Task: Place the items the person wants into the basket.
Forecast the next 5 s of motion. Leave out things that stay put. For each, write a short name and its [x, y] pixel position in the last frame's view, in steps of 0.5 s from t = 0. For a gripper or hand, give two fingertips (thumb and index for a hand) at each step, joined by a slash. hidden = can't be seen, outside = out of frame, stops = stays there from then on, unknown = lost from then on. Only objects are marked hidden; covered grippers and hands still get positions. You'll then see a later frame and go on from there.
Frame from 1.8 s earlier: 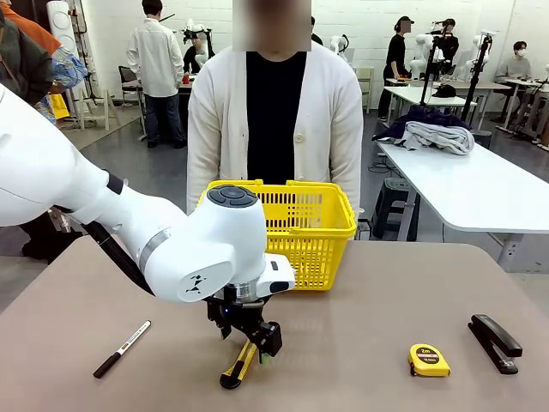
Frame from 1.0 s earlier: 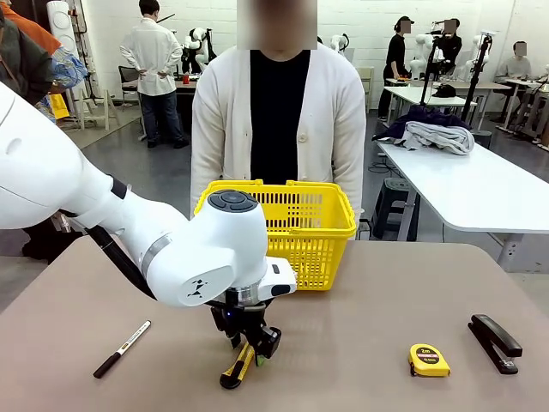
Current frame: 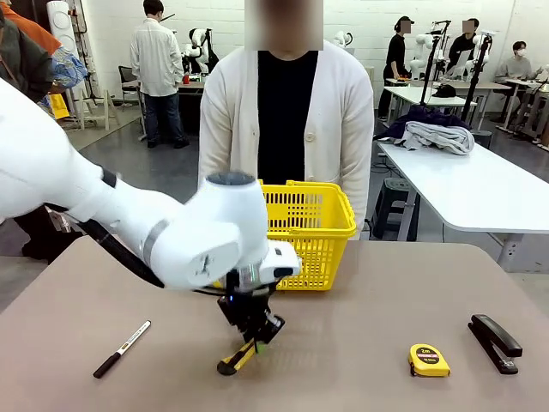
yellow and black utility knife: [244, 350] [237, 304] [229, 258] [227, 229] [226, 203] [236, 209] [245, 214] [255, 221] [262, 234] [266, 257] [267, 267]
robot's left gripper: [259, 349]/[249, 343] [250, 264]/[241, 259] [244, 250]/[234, 244] [244, 250]/[234, 244] [237, 209]/[234, 203] [241, 195]/[241, 189] [249, 212]/[248, 207] [264, 225]/[263, 220] [271, 244]/[270, 239] [274, 245]/[271, 231] [274, 243]/[271, 227]

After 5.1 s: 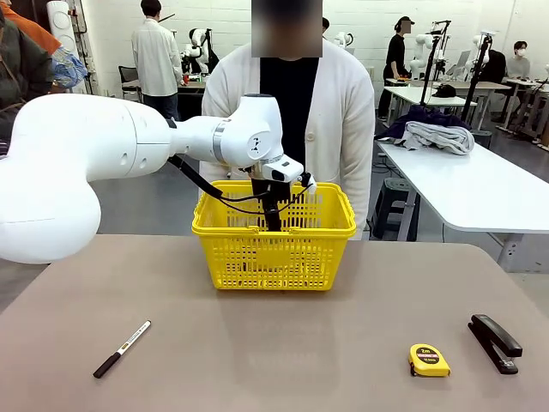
robot's left gripper: [275, 243]/[271, 226] [281, 236]/[277, 219] [278, 206]/[273, 187] [227, 201]/[221, 178] [193, 250]/[185, 216] [203, 270]/[187, 237] [201, 266]/[186, 232] [202, 264]/[186, 231] [119, 210]/[118, 183] [2, 209]/[19, 182] outside

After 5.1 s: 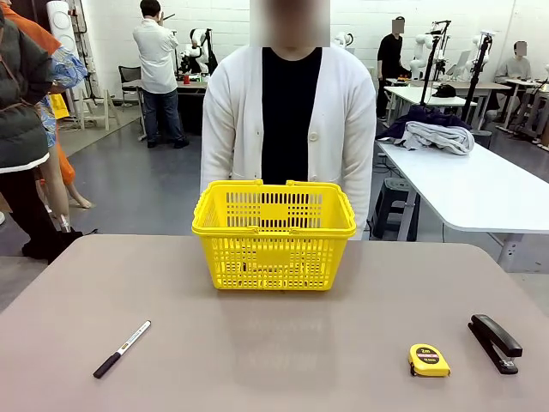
hand on the right: outside outside outside [412, 239]/[427, 254] [460, 277]/[486, 302] [458, 277]/[482, 302] [452, 275]/[475, 300] [446, 273]/[469, 297] [442, 272]/[465, 295] stops
robot's right gripper: outside outside outside outside outside outside outside outside/[543, 305] outside/[518, 284] [547, 278]/[507, 284] outside/[509, 283]

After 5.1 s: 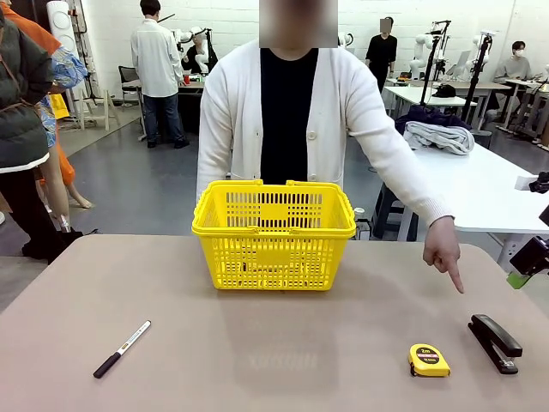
black stapler: [496, 343] [496, 343] [496, 343] [496, 343] [496, 343] [496, 343] [498, 331] [524, 277] [541, 232] [543, 223] [493, 204]
hand on the right: [441, 270]/[462, 293] [353, 220]/[357, 227] outside outside outside outside outside outside outside outside outside
robot's right gripper: outside/[509, 283] [538, 305]/[495, 305] [536, 323]/[492, 326] [525, 333]/[483, 338] [500, 349]/[490, 350] [494, 349]/[493, 349] [498, 344]/[488, 346] [533, 289]/[523, 290] outside/[541, 244] outside/[542, 245] [536, 233]/[526, 234]

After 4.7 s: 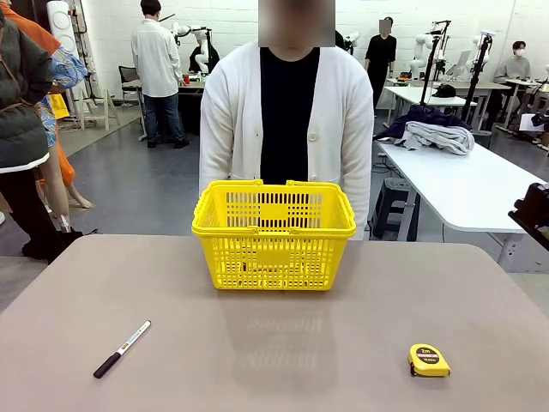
black stapler: [543, 223] [460, 191] [390, 187] [321, 184] [293, 182] [293, 187] [293, 202] [292, 223] [291, 244] [291, 259] [293, 262]
robot's right gripper: outside/[542, 245] [473, 205]/[466, 208] [344, 177]/[339, 181] [299, 180]/[295, 185] [296, 187]/[293, 191] [297, 186]/[294, 190] [292, 211]/[291, 215] [284, 233]/[283, 237] [286, 225]/[281, 239] [285, 224]/[281, 237] [287, 215]/[282, 231]

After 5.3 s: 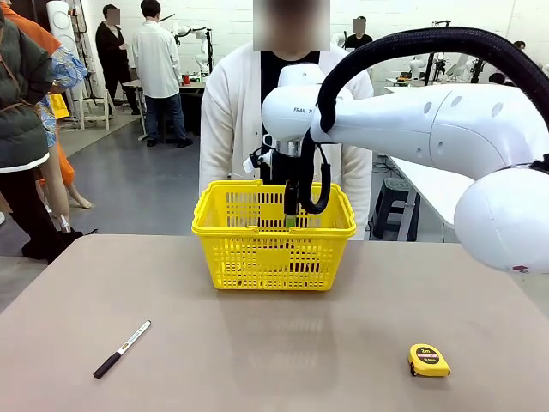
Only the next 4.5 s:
robot's right gripper: [288, 209]/[283, 225] [322, 164]/[314, 179] [437, 170]/[422, 187] [460, 215]/[443, 231] [459, 215]/[442, 231] [473, 203]/[469, 217] outside outside stops

